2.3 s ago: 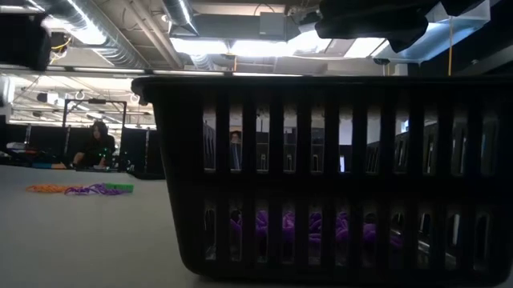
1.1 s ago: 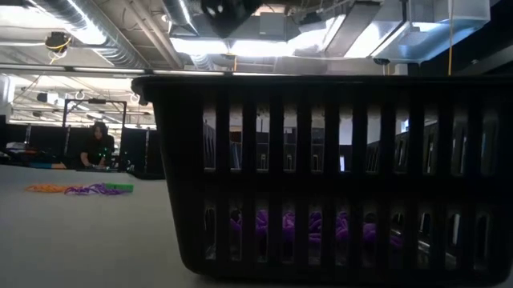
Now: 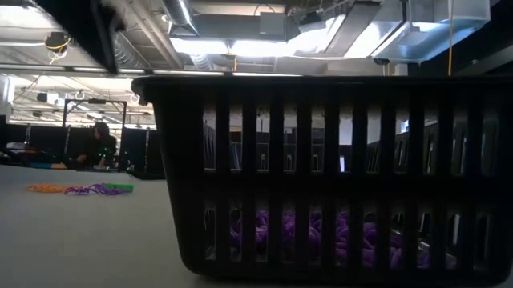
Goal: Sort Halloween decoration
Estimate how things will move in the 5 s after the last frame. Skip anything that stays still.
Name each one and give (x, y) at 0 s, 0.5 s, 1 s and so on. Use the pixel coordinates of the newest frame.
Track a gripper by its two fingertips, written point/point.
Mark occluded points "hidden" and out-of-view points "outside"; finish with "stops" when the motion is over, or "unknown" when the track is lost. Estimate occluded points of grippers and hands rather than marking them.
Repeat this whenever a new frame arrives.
orange toy spider: (42, 189) (42, 189) (40, 189) (45, 188) (136, 140) (248, 80) hidden hidden hidden hidden hidden
black slotted basket: (341, 178) (341, 178) (341, 178) (346, 178) (348, 178) (348, 178) (348, 178) (348, 178) (350, 178) (355, 178) (359, 178)
robot's left gripper: (116, 74)/(108, 67) (64, 157)/(63, 157) (42, 183)/(46, 186) (42, 190)/(44, 191) (139, 109)/(139, 109) (264, 44)/(264, 44) (278, 107)/(282, 100) (174, 112)/(175, 109) (119, 161)/(120, 159) (119, 186)/(120, 187) (126, 189)/(126, 189)

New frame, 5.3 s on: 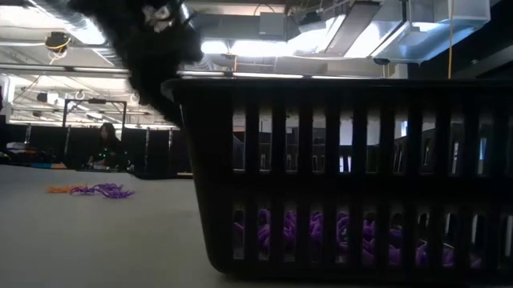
robot's left gripper: (187, 133)/(187, 133) (242, 102)/(242, 102) (254, 146)/(256, 146) (223, 131)/(224, 130) (132, 155)/(130, 155) (107, 179)/(108, 180) (106, 191)/(107, 192) (143, 156)/(143, 156) (202, 0)/(202, 0) outside (299, 71)/(294, 46)
robot's right gripper: outside (323, 1)/(326, 7) (306, 49)/(311, 49) (304, 54)/(309, 54) (302, 52)/(307, 53) (291, 47)/(297, 49) (291, 48)/(297, 49) (291, 48)/(297, 50) outside outside outside

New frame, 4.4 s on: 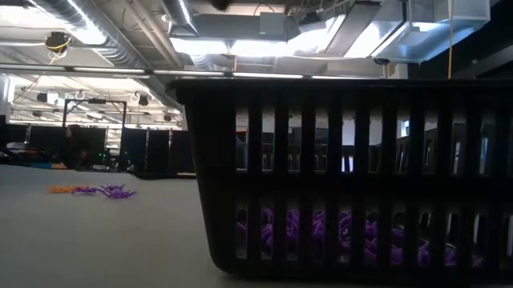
purple toy spider: (121, 194) (121, 194) (121, 194) (121, 194) (122, 194) (133, 194) (150, 194) (167, 194) (169, 194) (167, 194) (163, 191)
black slotted basket: (365, 178) (365, 178) (365, 178) (365, 178) (366, 178) (385, 179) stops
robot's left gripper: outside (316, 61)/(312, 35) (176, 75)/(164, 68) (124, 165)/(116, 166) (125, 197)/(115, 201) (126, 205)/(123, 207) (171, 164)/(171, 164) (200, 105)/(200, 105) (180, 193)/(176, 200) (167, 197)/(165, 201) (176, 168)/(176, 168)
robot's right gripper: outside outside outside outside (259, 13)/(265, 28) (261, 31)/(265, 43) (306, 23)/(304, 36) outside outside outside outside

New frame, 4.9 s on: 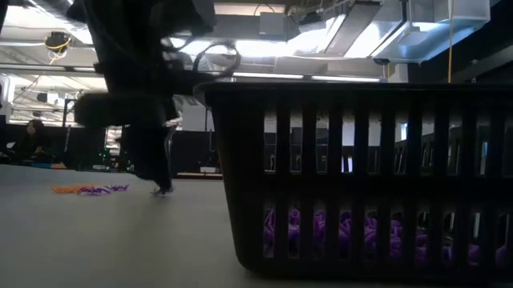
purple toy spider: (118, 188) (118, 188) (118, 188) (118, 188) (118, 188) (118, 188) (134, 173) (162, 148) (178, 133) hidden hidden
robot's left gripper: (167, 186)/(167, 186) (250, 13)/(250, 13) outside (198, 73)/(194, 70) (121, 150)/(123, 151) (113, 179)/(118, 181) (115, 189)/(121, 190) (128, 184)/(128, 184) (235, 28)/(235, 28) outside (276, 15)/outside
robot's right gripper: outside outside outside outside outside outside outside/(358, 6) outside/(358, 6) outside/(355, 7) outside/(352, 6) (359, 1)/(355, 9)

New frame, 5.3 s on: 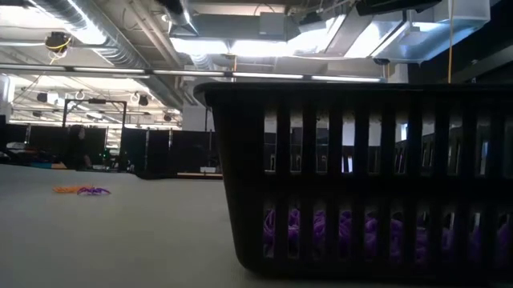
robot's left gripper: (183, 15)/(180, 4) outside outside outside (113, 80)/(113, 80) outside outside outside outside outside outside

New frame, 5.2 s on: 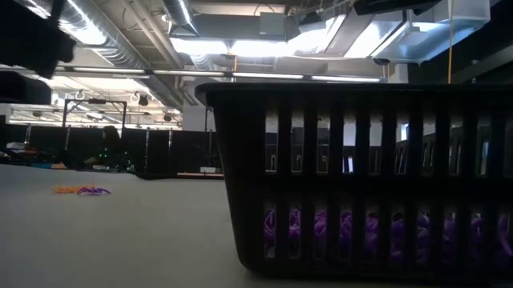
orange toy spider: hidden hidden hidden hidden hidden hidden (34, 198) (87, 195) (102, 197) stops
robot's left gripper: outside outside (329, 40)/(329, 12) (82, 39)/(47, 12) outside outside (31, 200)/(15, 209) (82, 189)/(73, 195) (91, 193)/(79, 197) (116, 162)/(104, 164) (120, 177)/(111, 180)
robot's right gripper: outside/(353, 7) outside/(353, 8) (358, 0)/(353, 10) (362, 7)/(357, 16) (358, 0)/(353, 11) (354, 3)/(350, 13) (354, 3)/(350, 13) (357, 10)/(353, 18) stops

